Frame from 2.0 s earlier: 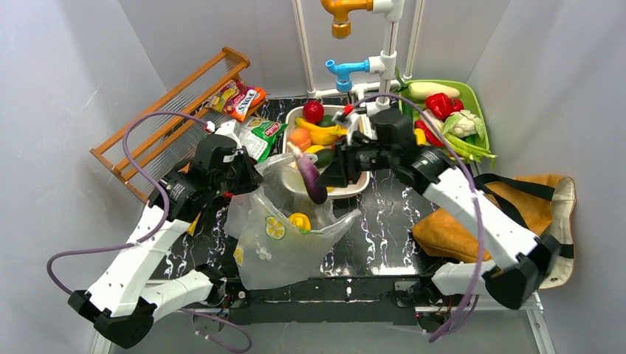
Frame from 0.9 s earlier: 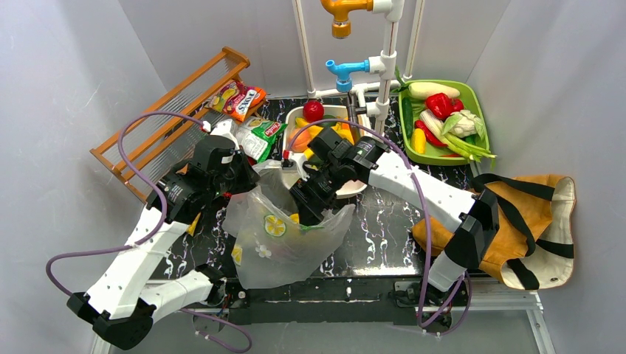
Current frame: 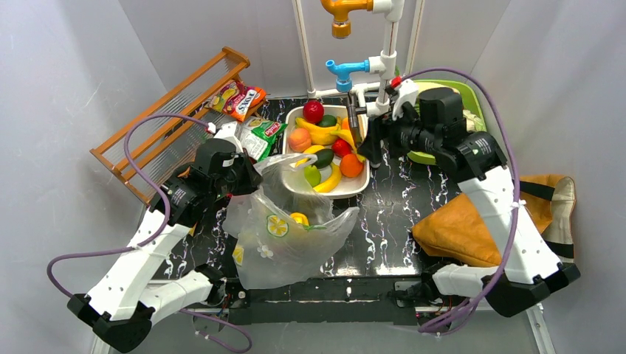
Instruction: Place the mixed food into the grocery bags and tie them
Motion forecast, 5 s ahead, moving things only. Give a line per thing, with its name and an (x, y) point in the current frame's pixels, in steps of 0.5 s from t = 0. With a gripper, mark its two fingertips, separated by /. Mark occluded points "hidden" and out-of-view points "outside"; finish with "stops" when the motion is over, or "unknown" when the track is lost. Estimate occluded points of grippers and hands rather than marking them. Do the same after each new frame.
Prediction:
long yellow squash: hidden (420, 140) (420, 140) (420, 140) (420, 140) (419, 139) (422, 122) (421, 116) (410, 122) (377, 151) (344, 174)
robot's right gripper: (358, 150)/(380, 139) (396, 119)/(421, 124) (419, 120)/(441, 128) (415, 127)/(435, 135) (411, 139)/(428, 146) (416, 144)/(421, 147) (422, 122)/(429, 126) (423, 113)/(429, 117) (402, 134)/(409, 136) (381, 160)/(387, 159) (338, 181)/(343, 178)

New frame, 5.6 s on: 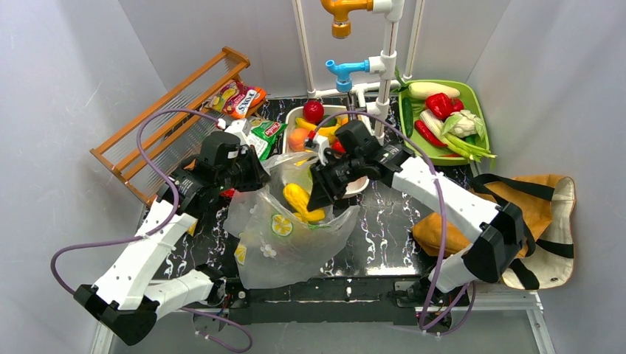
long yellow squash: (303, 202) (284, 262) (291, 265) stops
robot's left gripper: (268, 177)/(270, 177) (267, 179)/(268, 179) (266, 180)/(267, 179) (265, 184)/(267, 184) (259, 186)/(261, 185) (260, 188)/(261, 187) (264, 187)/(266, 186) (265, 186)/(267, 185) stops
robot's right gripper: (308, 207)/(311, 203) (295, 224)/(302, 210) (304, 200)/(318, 183) (346, 185)/(367, 175) (357, 185)/(378, 181) (353, 207)/(373, 210) (347, 203)/(370, 213) (343, 227)/(368, 236) (340, 210)/(365, 218) (344, 215)/(368, 225) (352, 224)/(352, 224)

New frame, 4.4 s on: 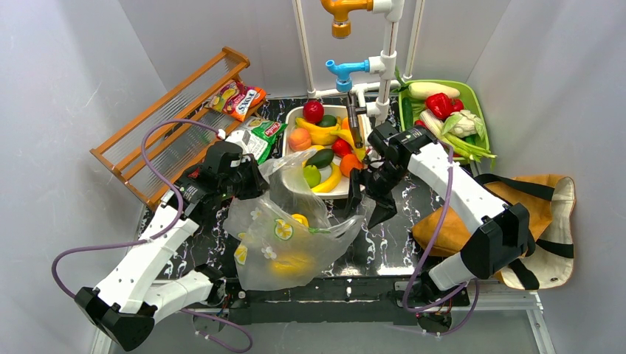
translucent plastic grocery bag: (287, 226) (286, 225) (288, 224) (289, 223) (291, 220) (296, 207) (300, 194) (311, 202) (308, 202) (307, 204) (305, 210)
purple eggplant: hidden hidden hidden hidden hidden hidden (323, 198) (322, 228) stops
long yellow squash: (291, 264) (293, 262) (297, 260) (302, 258) (307, 252) (319, 232) (331, 212) stops
yellow bell pepper: (298, 223) (298, 222) (298, 220) (297, 218) (298, 214) (301, 204) (304, 194) (292, 228) stops
green starfruit: hidden hidden hidden hidden hidden hidden (290, 197) (297, 212) stops
robot's left gripper: (267, 185)/(268, 185) (269, 185)/(272, 184) (250, 143)/(280, 147) (282, 141)/(307, 148) (285, 152)/(301, 156) (294, 139)/(296, 139) (242, 142)/(245, 142) (237, 178)/(260, 179) (243, 171)/(263, 173) (214, 187)/(236, 189) (253, 205)/(266, 209)
robot's right gripper: (345, 218)/(367, 227) (352, 219)/(352, 219) (349, 201)/(349, 201) (350, 197)/(350, 197) (351, 197)/(351, 197) (351, 174)/(351, 174) (358, 152)/(358, 152) (361, 170)/(361, 170) (353, 166)/(353, 166) (334, 176)/(334, 176) (318, 190)/(318, 190)

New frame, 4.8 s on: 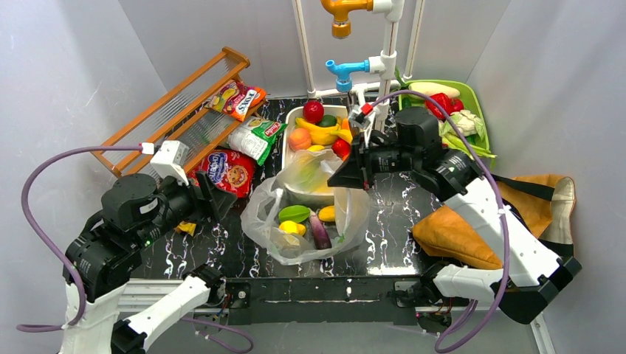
robot's left gripper: (215, 191)/(236, 193) (260, 206)/(271, 211) (264, 198)/(282, 208) (266, 197)/(275, 227) (278, 189)/(283, 217) (291, 204)/(291, 206) (296, 159)/(297, 161) (298, 155)/(303, 162) (277, 152)/(297, 179) (261, 152)/(279, 178) (269, 201)/(273, 218)
robot's right gripper: (327, 181)/(327, 181) (317, 190)/(317, 190) (318, 189)/(318, 189) (321, 187)/(321, 187) (321, 188)/(321, 188) (322, 190)/(322, 190) (313, 189)/(313, 189) (307, 199)/(307, 199) (304, 198)/(304, 198) stops

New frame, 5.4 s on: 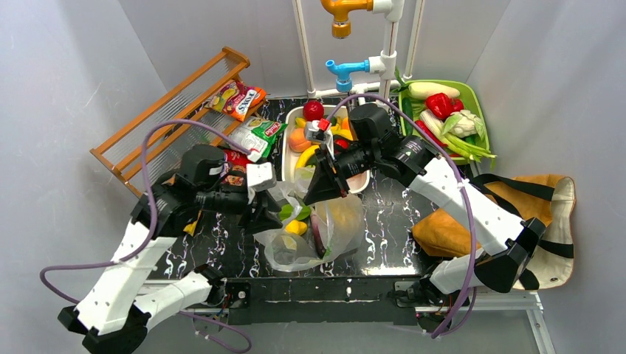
robot's left gripper: (281, 210)/(283, 224) (284, 203)/(286, 217) (280, 210)/(280, 218) (294, 209)/(294, 217) (307, 196)/(308, 213) (307, 192)/(309, 211) (299, 188)/(303, 208) (294, 192)/(298, 209) (290, 190)/(296, 209) (295, 180)/(302, 203) (306, 183)/(310, 201)
robot's right gripper: (303, 201)/(303, 201) (304, 200)/(304, 200) (304, 200)/(304, 200) (305, 200)/(305, 200) (320, 201)/(320, 201) (332, 183)/(332, 183) (323, 198)/(323, 198) (312, 204)/(312, 204) stops

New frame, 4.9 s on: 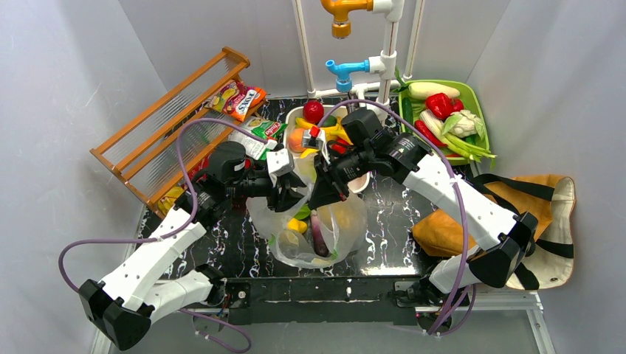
translucent plastic grocery bag: (308, 214) (308, 212) (307, 210) (308, 209) (308, 207) (307, 204) (306, 202) (306, 201) (309, 199) stops
long yellow squash: (336, 213) (336, 213) (336, 213) (335, 213) (336, 213) (336, 212) (336, 213) (334, 211) (330, 208) (327, 205) (325, 203)
robot's left gripper: (308, 186)/(310, 199) (311, 190)/(312, 192) (314, 185)/(315, 186) (317, 180)/(318, 181) (318, 171)/(318, 172) (314, 158)/(316, 159) (312, 149)/(313, 150) (307, 144)/(308, 144) (305, 142)/(306, 143) (295, 150)/(297, 151) (294, 156)/(296, 157)
robot's right gripper: (308, 206)/(308, 206) (307, 203)/(307, 200) (328, 196)/(330, 190) (326, 204)/(326, 204) (309, 195)/(310, 191) (297, 183)/(302, 177) (289, 176)/(298, 171) (286, 171)/(294, 167) (294, 162)/(294, 162) (306, 156)/(306, 156) (308, 151)/(308, 151)

